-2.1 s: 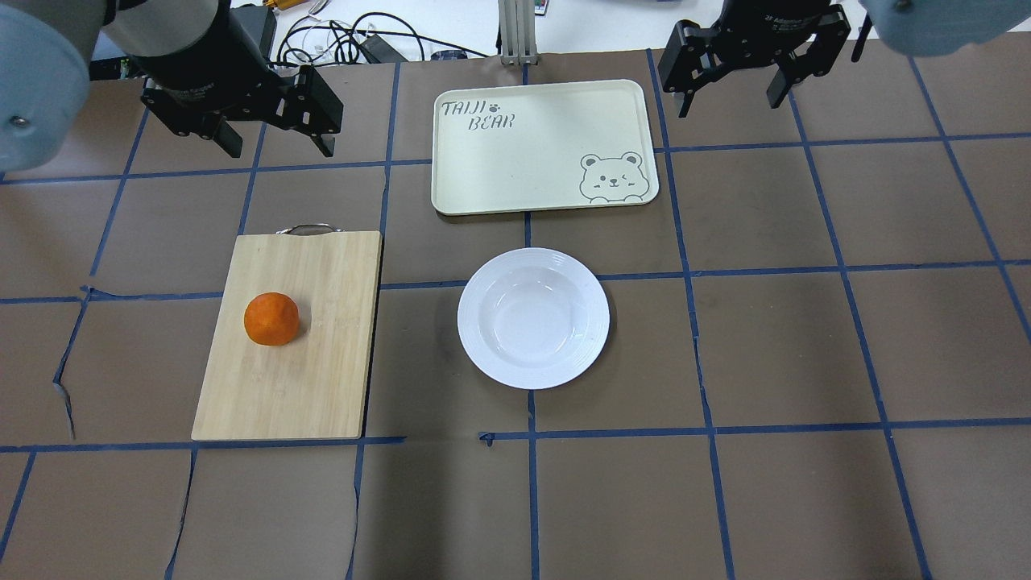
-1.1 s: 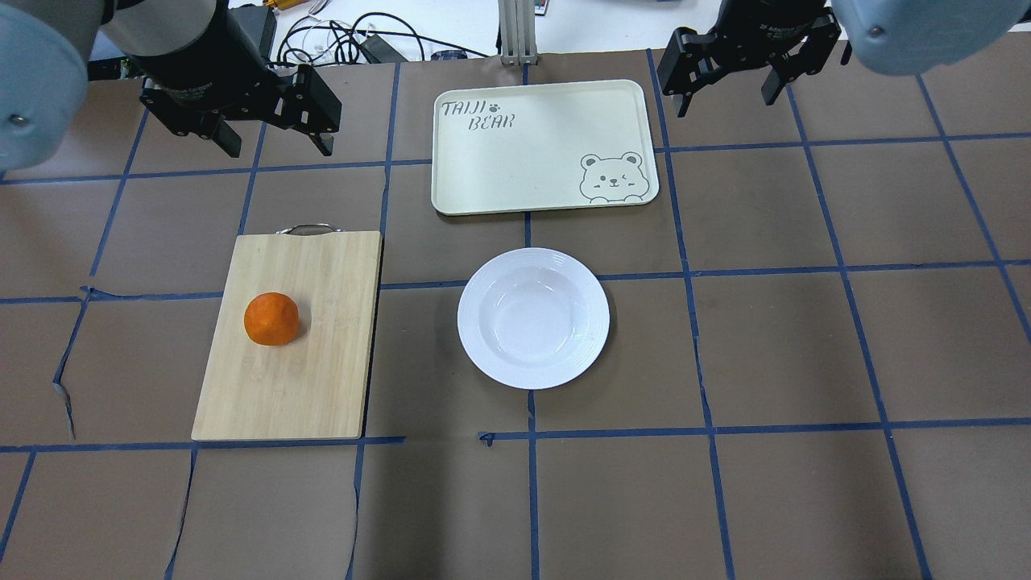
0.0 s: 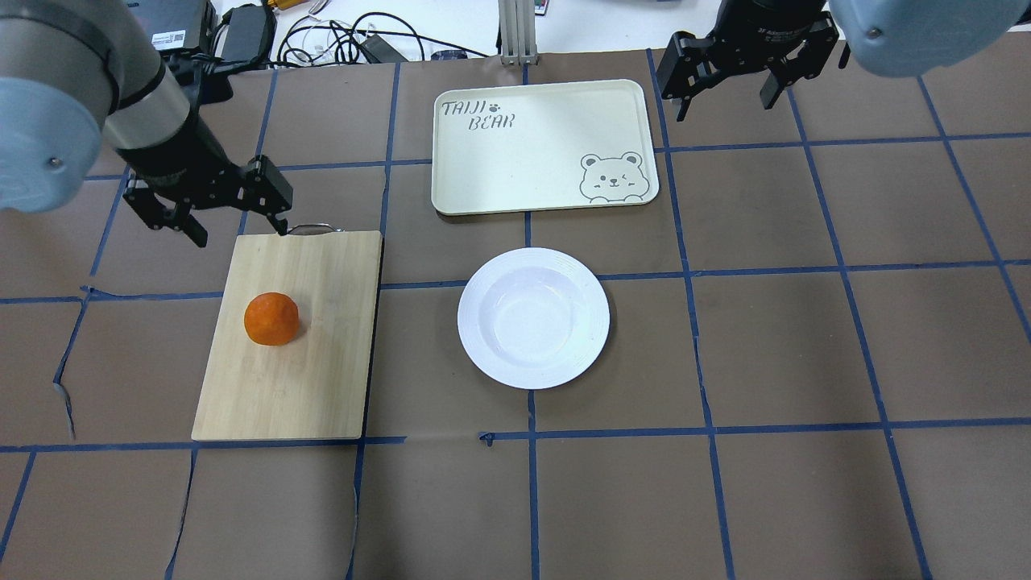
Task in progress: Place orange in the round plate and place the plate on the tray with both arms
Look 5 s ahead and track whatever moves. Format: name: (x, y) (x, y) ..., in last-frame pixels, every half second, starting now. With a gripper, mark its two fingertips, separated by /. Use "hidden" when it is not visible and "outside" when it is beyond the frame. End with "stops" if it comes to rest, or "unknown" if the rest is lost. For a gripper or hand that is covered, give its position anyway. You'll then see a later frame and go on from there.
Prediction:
orange: (272, 319) (272, 319) (272, 319) (310, 306) (361, 288) (435, 289) (529, 311) (540, 305) stops
robot's left gripper: (209, 241)/(282, 230) (218, 307)/(283, 295) (243, 316)/(301, 306) (258, 306)/(302, 298) (343, 286)/(387, 270) (477, 295)/(519, 275) (504, 314)/(551, 293) (444, 254)/(500, 230) (344, 193)/(409, 174) (304, 153)/(382, 135) (276, 191)/(361, 181)
robot's right gripper: (681, 114)/(761, 104) (680, 114)/(760, 103) (680, 114)/(760, 103) (680, 114)/(760, 102) (682, 113)/(762, 101) (693, 105)/(774, 96) (695, 102)/(776, 93) (668, 93)/(744, 95) (633, 146)/(693, 158) (602, 233)/(652, 244) (590, 269)/(638, 281)

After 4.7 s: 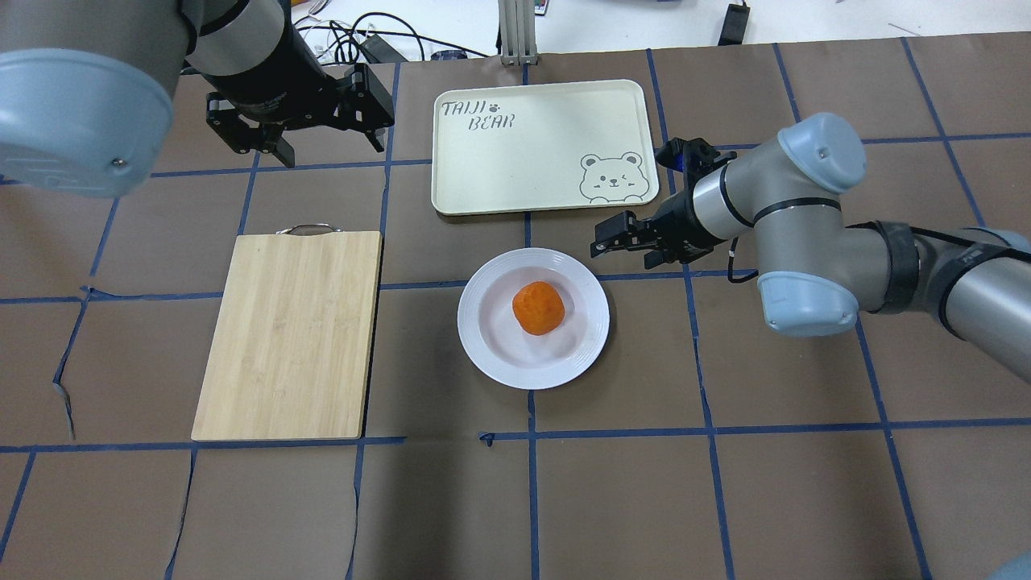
orange: (538, 308) (537, 308) (536, 309) (534, 306) (528, 289) (522, 271) (524, 213) (527, 162) (532, 120) stops
white round plate: (533, 317) (533, 317) (533, 317) (533, 314) (532, 296) (530, 277) (540, 219) (549, 168) (556, 125) stops
robot's left gripper: (295, 160)/(375, 144) (271, 201)/(358, 196) (263, 199)/(347, 203) (268, 169)/(351, 167) stops
robot's right gripper: (596, 250)/(645, 261) (587, 272)/(634, 286) (578, 291)/(621, 310) (560, 302)/(602, 320) (569, 315)/(584, 321) (575, 259)/(580, 261) (586, 178)/(590, 181) (589, 140)/(593, 143) (592, 98)/(595, 100) (597, 97)/(600, 99) (601, 101)/(604, 104)

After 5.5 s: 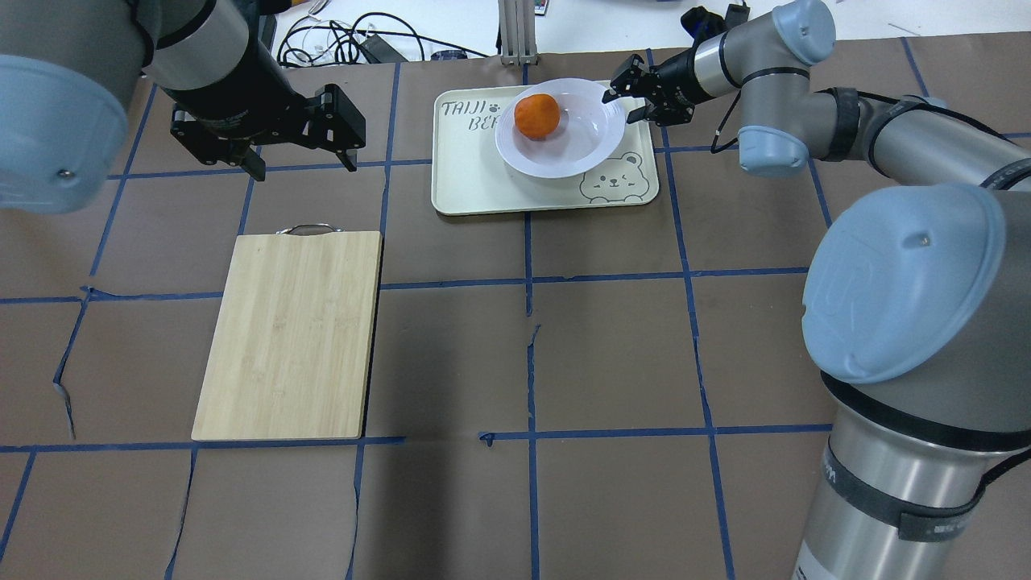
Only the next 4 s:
orange: (536, 116) (555, 112) stops
robot's right gripper: (607, 98)/(627, 114) (630, 91)/(672, 113) (665, 80)/(721, 93) (665, 75)/(737, 74) (683, 106)/(774, 100) (694, 109)/(784, 105) (689, 124)/(777, 125) stops

